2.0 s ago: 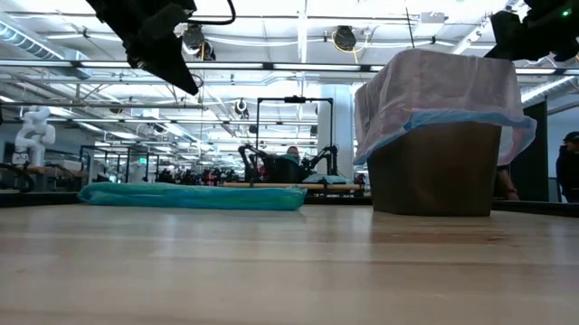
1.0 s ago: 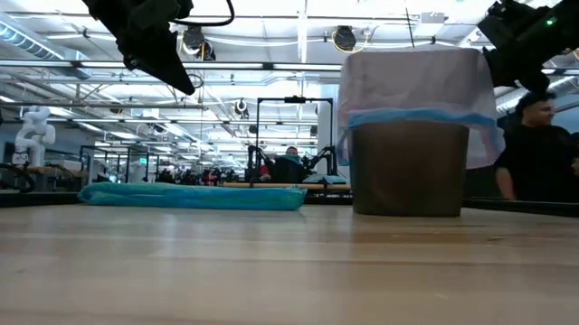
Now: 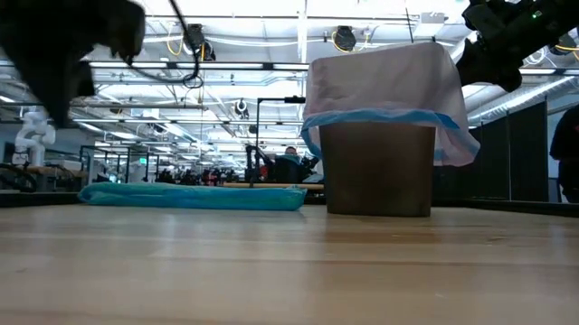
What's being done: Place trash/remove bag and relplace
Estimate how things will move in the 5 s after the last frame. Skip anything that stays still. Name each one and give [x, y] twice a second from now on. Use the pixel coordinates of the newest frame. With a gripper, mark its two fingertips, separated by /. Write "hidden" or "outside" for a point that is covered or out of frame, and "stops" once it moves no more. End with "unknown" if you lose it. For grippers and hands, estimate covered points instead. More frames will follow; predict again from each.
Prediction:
brown scrap of trash: hidden hidden hidden hidden hidden [161, 127] [305, 38] [347, 39] [363, 42] hidden hidden
left gripper: [60, 128]/[67, 125] outside outside outside outside [166, 119]/[174, 116] [310, 31]/[317, 25] [349, 36]/[354, 30] [357, 45]/[363, 39] [341, 43]/[346, 37] [280, 77]/[284, 72]
right gripper: [434, 89]/[438, 94] [434, 89]/[438, 94] [434, 89]/[438, 94] [434, 89]/[438, 94] [434, 89]/[438, 94] [434, 89]/[438, 94] [434, 89]/[437, 93] [432, 86]/[436, 91] [430, 85]/[433, 89] [428, 85]/[432, 89] [431, 55]/[436, 65]

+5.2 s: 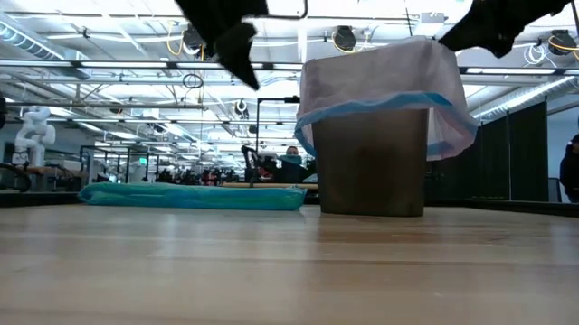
dark brown trash bin: [372, 130] [372, 130] [365, 126] [349, 117] [333, 108] [337, 98] [337, 91] [332, 90] [328, 88] stops
white trash bag with blue drawstring: [384, 89] [382, 91] [374, 86] [354, 70] [335, 54] [339, 42] [340, 33] [334, 30] [329, 27] stops
left gripper: [255, 90]/[260, 87] [266, 98]/[271, 94] [273, 99]/[277, 95] [271, 93]/[276, 87] [270, 87]/[275, 79] [271, 57]/[276, 50] [269, 39]/[274, 31] [263, 36]/[268, 29] [258, 34]/[263, 26] [255, 33]/[260, 26] [253, 35]/[258, 28]
right gripper: [432, 43]/[438, 55] [428, 66]/[434, 76] [421, 80]/[428, 89] [409, 80]/[418, 91] [398, 81]/[407, 92] [408, 65]/[418, 77] [413, 57]/[424, 69] [409, 58]/[420, 70] [404, 52]/[414, 63] [400, 37]/[409, 48] [406, 46]/[415, 56]

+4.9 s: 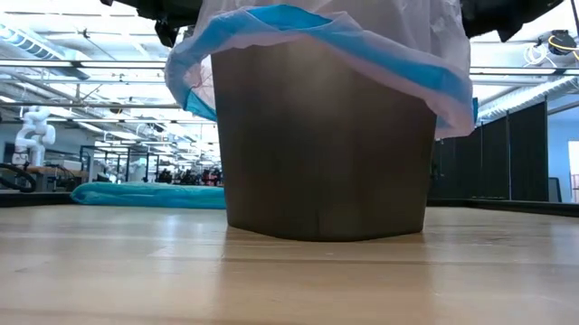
dark brown trash bin: [325, 87] [325, 87] [307, 78] [300, 75] [300, 75] [300, 75] [291, 76] [299, 81] [311, 86] stops
white trash bag with blue drawstring: [327, 25] [327, 25] [314, 13] [309, 11] [309, 13] [309, 13] [298, 14] [303, 19] [314, 25] stops
left gripper: [253, 34]/[259, 27] [250, 40]/[255, 32] [244, 44]/[249, 37] [244, 44]/[249, 37] [251, 18]/[256, 12] outside outside outside outside outside outside
right gripper: [405, 42]/[414, 52] [409, 61]/[418, 72] [399, 74]/[408, 85] [392, 59]/[400, 69] [396, 33]/[403, 42] outside outside outside outside outside outside

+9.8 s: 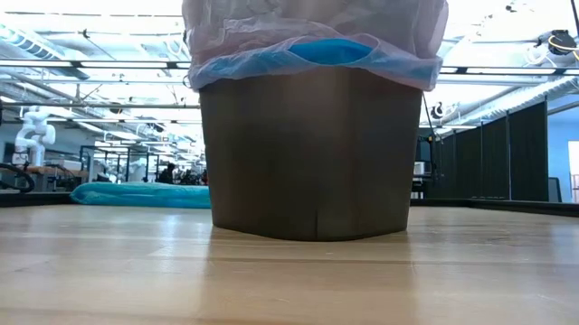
dark brown trash bin: [311, 86] [304, 83] [290, 77] [286, 75] [286, 75] [286, 75] [286, 75] [285, 75] [285, 75] [285, 75] [262, 82]
white trash bag with blue drawstring: [315, 25] [308, 21] [296, 13] [293, 11] [293, 11] [293, 11] [293, 8] [343, 6] [405, 4] [406, 3] [369, 9]

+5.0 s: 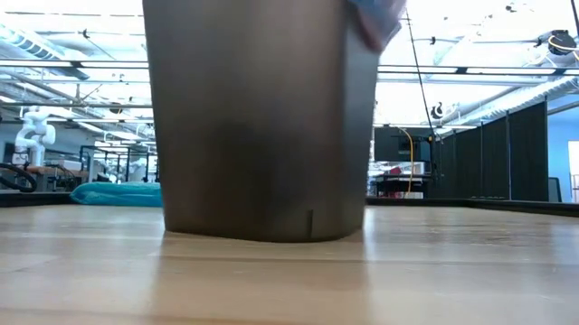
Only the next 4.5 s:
dark brown trash bin: [262, 82] [257, 87] [254, 89] [254, 89] [246, 92] stops
white trash bag with blue drawstring: [369, 9] [348, 10] [339, 11] [339, 11] [326, 16] [363, 17] [360, 13] stops
right gripper: outside outside outside [380, 28]/[367, 6] [349, 36]/[347, 29] outside outside outside outside outside

